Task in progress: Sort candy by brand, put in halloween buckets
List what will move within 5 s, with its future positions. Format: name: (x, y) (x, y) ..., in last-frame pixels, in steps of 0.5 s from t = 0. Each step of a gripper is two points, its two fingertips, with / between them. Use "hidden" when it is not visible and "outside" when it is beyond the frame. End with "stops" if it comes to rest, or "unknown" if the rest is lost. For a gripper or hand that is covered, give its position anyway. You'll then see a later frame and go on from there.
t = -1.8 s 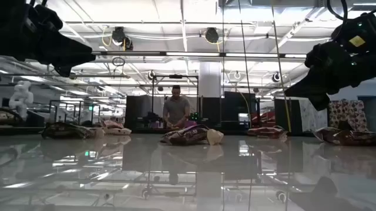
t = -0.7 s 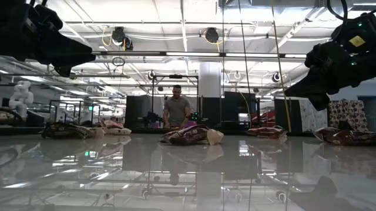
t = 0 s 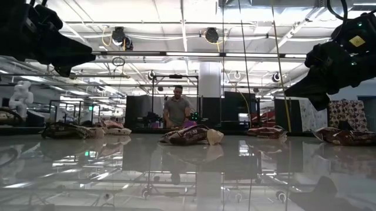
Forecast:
robot's left gripper: (95, 59)/(91, 53) (95, 59)/(91, 53) (95, 59)/(91, 53) (98, 48)/(94, 43) (97, 27)/(95, 17) (114, 33)/(113, 27) (158, 75)/(157, 75) (176, 118)/(172, 119) (173, 128)/(170, 129) (163, 136)/(161, 138) (165, 146)/(162, 148)
robot's right gripper: (285, 95)/(285, 95) (285, 94)/(285, 94) (285, 94)/(285, 94) (273, 51)/(273, 51) (248, 27)/(248, 27) (202, 19)/(202, 19) (211, 42)/(211, 42) (225, 49)/(225, 49) (226, 51)/(226, 51) (222, 50)/(222, 50) (218, 45)/(218, 45)

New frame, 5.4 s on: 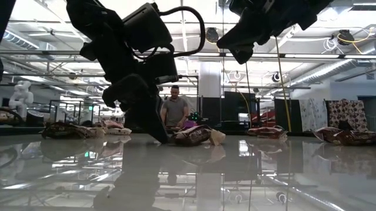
brown candy packet: (187, 134) (187, 134) (187, 134) (188, 133) (185, 127) (149, 72) (103, 4) hidden hidden hidden hidden
robot's left gripper: (165, 147)/(165, 147) (167, 131)/(167, 131) (174, 129)/(176, 128) (183, 144)/(190, 143) (178, 142)/(179, 142) (143, 77)/(143, 77) outside outside outside (95, 53)/(95, 51) (109, 94)/(110, 94)
robot's right gripper: (218, 45)/(218, 45) (219, 48)/(219, 48) (219, 48)/(219, 48) (219, 48)/(219, 48) (219, 49)/(219, 49) (215, 55)/(215, 55) (208, 50)/(208, 50) (202, 35)/(202, 35) (199, 24)/(199, 24) (199, 22)/(199, 22) (202, 32)/(202, 32)

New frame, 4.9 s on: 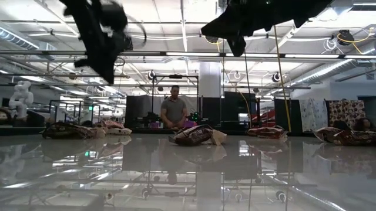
pinkish-brown candy packet: (112, 126) (112, 126) (112, 126) (112, 126) (113, 126) (96, 82) (73, 27) hidden hidden hidden hidden
robot's left gripper: (111, 86)/(112, 86) (104, 108)/(109, 107) (102, 123)/(111, 125) (102, 125)/(109, 126) (104, 125)/(106, 125) (114, 101)/(114, 101) (47, 1)/(47, 1) outside outside outside (71, 67)/(62, 57)
robot's right gripper: (202, 32)/(202, 32) (201, 38)/(201, 38) (202, 40)/(202, 40) (202, 41)/(202, 41) (202, 42)/(202, 42) (203, 43)/(203, 43) (203, 45)/(203, 45) (204, 50)/(204, 50) (205, 64)/(205, 64) (205, 63)/(205, 63) (201, 54)/(201, 54)

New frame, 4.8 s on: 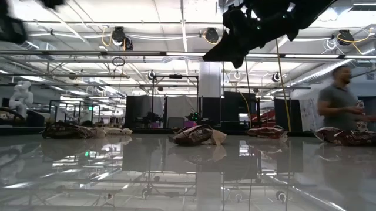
reddish-brown candy packet: hidden hidden hidden hidden hidden hidden (203, 127) (189, 99) (166, 87) (142, 125) (137, 133)
robot's left gripper: outside (161, 64)/(162, 62) (192, 115)/(195, 115) (201, 118)/(205, 119) (201, 126)/(204, 131) (197, 128)/(198, 131) (196, 129)/(196, 130) (181, 96)/(181, 96) (146, 24)/(146, 24) outside (122, 88)/(122, 88)
robot's right gripper: (203, 58)/(203, 58) (200, 50)/(200, 50) (200, 39)/(200, 39) (202, 42)/(202, 42) (202, 42)/(202, 42) (202, 42)/(202, 42) (203, 41)/(203, 41) (208, 24)/(208, 24) (214, 31)/(214, 31) (212, 38)/(212, 38) (226, 9)/(226, 9)

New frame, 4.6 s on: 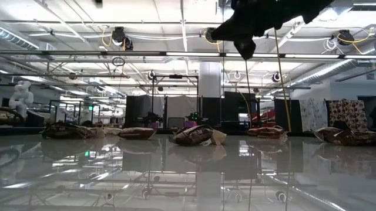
reddish-brown candy packet: (137, 133) (137, 133) (137, 133) (137, 133) (139, 133) (142, 129) (121, 87) (58, 21) hidden hidden hidden
robot's left gripper: (99, 11)/(99, 11) (124, 97)/(124, 97) (127, 120)/(126, 120) (126, 124)/(120, 125) (123, 139)/(112, 141) (122, 140)/(121, 140) (113, 98)/(113, 98) outside outside stops
robot's right gripper: (212, 36)/(212, 36) (232, 2)/(232, 2) outside (253, 15)/(253, 15) (255, 18)/(255, 18) (255, 18)/(255, 18) (250, 22)/(250, 22) (224, 40)/(224, 40) (212, 39)/(212, 39) (212, 41)/(212, 41) (210, 35)/(210, 35)

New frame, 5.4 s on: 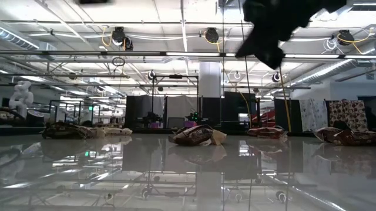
reddish-brown candy packet: (330, 134) (330, 134) (331, 134) (331, 134) (314, 112) (271, 56) (237, 11) hidden hidden hidden hidden
robot's left gripper: outside (202, 39)/(204, 30) (206, 46)/(210, 31) (194, 59)/(199, 46) (191, 63)/(196, 50) (189, 65)/(194, 54) (212, 32)/(215, 22) (221, 11)/outside (223, 5)/outside outside outside
robot's right gripper: (239, 60)/(239, 60) (310, 111)/(310, 111) (298, 119)/(308, 117) (310, 141)/(321, 137) (320, 138)/(320, 138) (260, 86)/(261, 86) outside outside outside stops

